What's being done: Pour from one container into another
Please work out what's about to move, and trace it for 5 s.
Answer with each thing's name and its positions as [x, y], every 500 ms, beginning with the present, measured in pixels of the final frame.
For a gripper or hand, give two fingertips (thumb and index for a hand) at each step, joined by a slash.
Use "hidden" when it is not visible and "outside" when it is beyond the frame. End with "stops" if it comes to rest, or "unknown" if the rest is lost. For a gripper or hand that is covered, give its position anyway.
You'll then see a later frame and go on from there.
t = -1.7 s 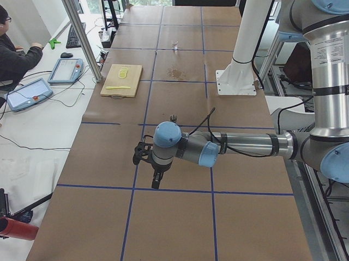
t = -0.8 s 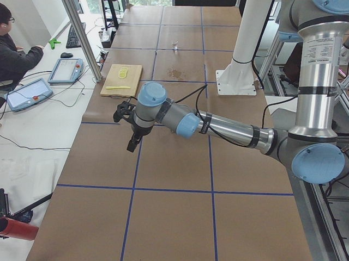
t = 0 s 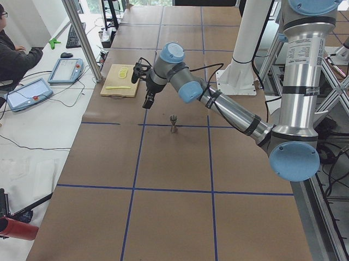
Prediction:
human hand on the left: [22, 47]/[25, 49] [23, 53]/[26, 56] [24, 59]/[26, 62] [24, 65]/[27, 69] [24, 65]/[27, 69] [24, 65]/[27, 69] [24, 65]/[28, 68] [26, 65]/[29, 68] [27, 65]/[30, 68] outside outside
human hand on the right: outside outside outside [28, 61]/[31, 65] [31, 59]/[33, 63] [33, 57]/[36, 60] [34, 56]/[37, 59] [33, 57]/[36, 60] [32, 59]/[35, 61] stops
robot's left gripper: [144, 108]/[148, 93] [174, 102]/[171, 89] [193, 108]/[185, 97] [188, 119]/[181, 109] [186, 127]/[180, 117] [186, 127]/[180, 117] [185, 129]/[178, 120] [182, 132]/[176, 123] [180, 131]/[173, 123] [174, 130]/[168, 122] [173, 132]/[167, 124]
robot's right gripper: outside outside outside outside outside [172, 0]/outside [173, 16]/[176, 12] [177, 21]/[180, 18] [181, 21]/[183, 18] stops

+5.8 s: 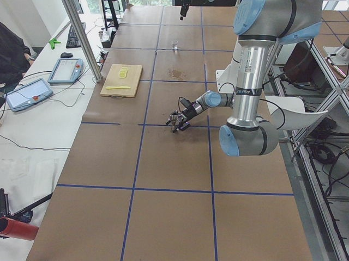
steel jigger: [173, 123] [173, 123] [173, 123] [173, 123] [173, 123] [173, 123] [172, 122] [163, 115] [157, 105] [155, 91] [155, 76]
robot's left gripper: [173, 132]/[167, 125] [173, 134]/[167, 127] [172, 132]/[166, 125] [171, 131]/[166, 125] [169, 131]/[165, 126] [169, 130]/[166, 127] [168, 130]/[166, 127] [159, 126]/[157, 124] [152, 113]/[151, 111] [152, 96]/[150, 94] [152, 79]/[151, 77]
robot's right gripper: [182, 21]/[185, 18] [182, 21]/[185, 18] [182, 21]/[185, 18] [182, 21]/[185, 18] [182, 21]/[185, 18] [182, 21]/[185, 18] [182, 21]/[185, 18] [183, 21]/[186, 18] [184, 25]/[187, 22] [184, 29]/[186, 25] [183, 30]/[185, 26]

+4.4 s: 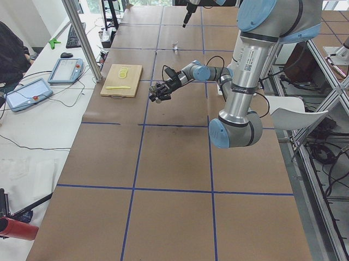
steel jigger: [155, 95] [155, 80] [156, 68] [157, 64] [158, 60] stops
robot's left gripper: [151, 101]/[150, 99] [152, 83]/[151, 81] [151, 73]/[150, 71] [151, 65]/[151, 63] [153, 64]/[154, 62] [153, 62]/[154, 60] [153, 63]/[154, 61] stops
robot's right gripper: [184, 29]/[186, 24] [183, 30]/[185, 26] [183, 30]/[185, 26] [182, 29]/[184, 24] [182, 30]/[183, 24] [181, 34]/[184, 29] [179, 39]/[181, 33] [178, 43]/[180, 36] [177, 47]/[179, 40] [176, 49]/[178, 43] [176, 49]/[177, 43]

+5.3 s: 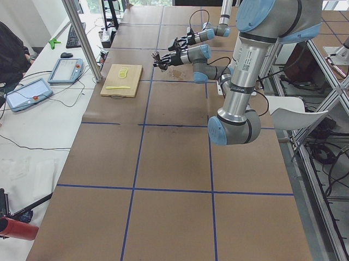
steel jigger: [159, 60] [159, 60] [159, 61] [159, 61] [159, 61] [159, 62] [159, 63] [159, 63] [163, 66] [168, 68] [173, 65]
small clear glass cup: hidden hidden hidden hidden hidden hidden hidden [173, 45] [172, 43] [171, 40] [169, 39]
robot's left gripper: [154, 66]/[155, 64] [154, 66]/[155, 64] [154, 66]/[155, 64] [154, 66]/[155, 65] [154, 66]/[155, 65] [154, 68]/[155, 66] [154, 68]/[155, 66] [154, 68]/[155, 66] [157, 69]/[158, 67] [165, 76]/[166, 74] [173, 69]/[175, 68]
robot's right gripper: [176, 50]/[177, 43] [175, 49]/[176, 43] [174, 49]/[175, 43] [173, 49]/[174, 42] [173, 48]/[173, 43] [171, 48]/[172, 44] [171, 48]/[171, 45] [170, 47]/[170, 44] [169, 45]/[169, 41] [168, 45]/[167, 41] [168, 46]/[165, 41]

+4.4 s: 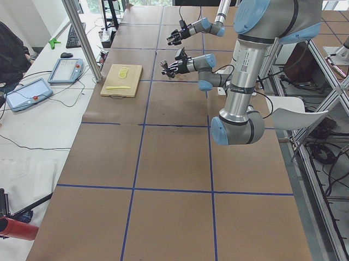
steel jigger: [167, 69] [172, 66] [177, 63] [182, 61] [181, 62] [179, 62] [177, 61] [175, 61] stops
small clear glass cup: [171, 40] [169, 40] [167, 39] [165, 39] [164, 40] [164, 40] [165, 40] [165, 40] stops
robot's left gripper: [163, 74]/[164, 72] [171, 73]/[172, 71] [177, 63]/[179, 62] [178, 63]/[180, 61] [177, 65]/[178, 63] [175, 64]/[177, 63] [171, 63]/[173, 62] stops
robot's right gripper: [168, 45]/[167, 41] [168, 46]/[166, 41] [167, 45]/[164, 40] [164, 46]/[161, 41] [162, 47]/[159, 42] [162, 49]/[159, 43] [163, 48]/[160, 42] [163, 47]/[160, 41] stops

